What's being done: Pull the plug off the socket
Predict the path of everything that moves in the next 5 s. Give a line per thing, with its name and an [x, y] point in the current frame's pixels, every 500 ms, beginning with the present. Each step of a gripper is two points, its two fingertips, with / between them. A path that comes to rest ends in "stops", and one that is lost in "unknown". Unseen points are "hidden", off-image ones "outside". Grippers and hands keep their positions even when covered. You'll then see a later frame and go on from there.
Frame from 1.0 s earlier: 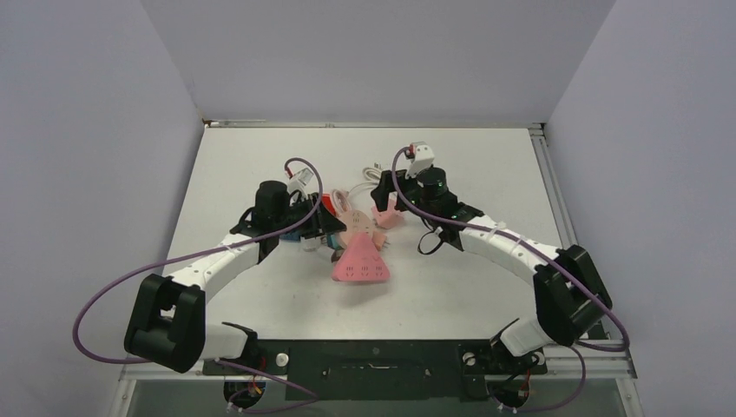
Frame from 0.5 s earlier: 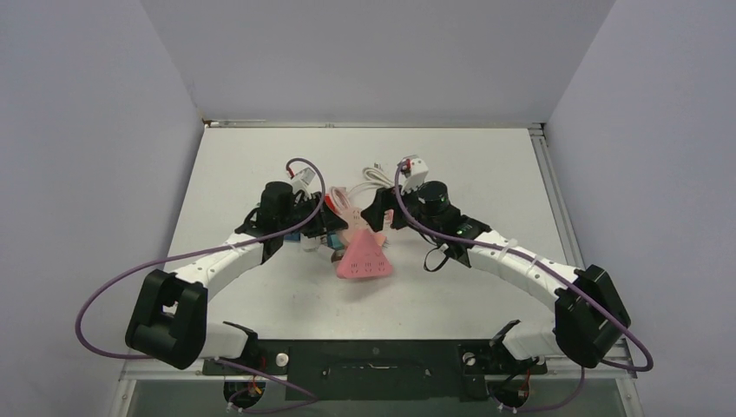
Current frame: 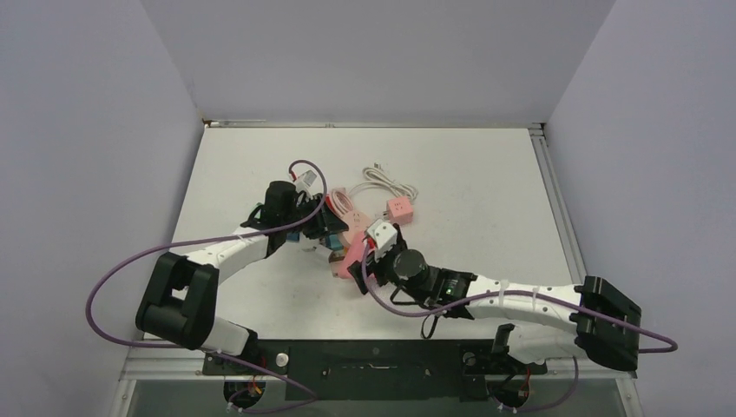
pink triangular plug adapter: [359, 258] [364, 257] [365, 256] [366, 251] [368, 248] [368, 248] [370, 241] [367, 245] [367, 244] [368, 242] [371, 239]
robot's right gripper: [348, 268]/[372, 244] [351, 288]/[371, 262] [359, 282]/[377, 260] [368, 267]/[375, 260] [367, 264]/[375, 257] [367, 267]/[374, 260] [369, 255]/[377, 248] [367, 262]/[374, 254] [367, 261]/[373, 254] [369, 254]/[376, 249] [373, 251]/[379, 246]

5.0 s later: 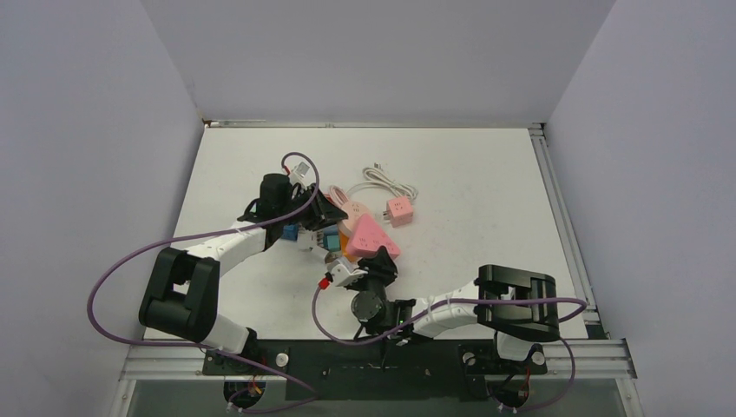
pink triangular plug adapter: [371, 238] [377, 232] [375, 236] [370, 243] [372, 243] [376, 234] [391, 216] [415, 208] [431, 218] [439, 232] [445, 237]
round pale pink socket: [355, 219] [355, 215] [354, 218] [352, 223] [350, 224] [349, 226] [352, 224] [361, 218] [365, 219] [368, 225] [372, 231]
coiled pink cord: [337, 197] [335, 196] [335, 197] [335, 199] [334, 199] [333, 199] [336, 198] [347, 191] [354, 189] [358, 191] [363, 197]
small salmon plug: hidden hidden hidden hidden hidden hidden [375, 240] [376, 240] [380, 243] [385, 246] [389, 252]
robot's left gripper: [343, 219]/[346, 217] [343, 216]/[347, 213] [344, 218]/[348, 215] [341, 223]/[345, 220] [339, 224]/[343, 221] [335, 226]/[339, 223] [337, 221]/[340, 218] [358, 200]/[362, 199] [356, 208]/[361, 208] [339, 198]/[362, 197] [291, 174]/[319, 174]
robot's right gripper: [373, 251]/[380, 246] [379, 243]/[387, 238] [378, 248]/[386, 242] [372, 258]/[378, 253] [373, 257]/[377, 252] [378, 248]/[383, 244] [391, 224]/[400, 222] [430, 184]/[439, 183] [427, 224]/[434, 224] [436, 232]/[446, 234] [439, 230]/[467, 238]

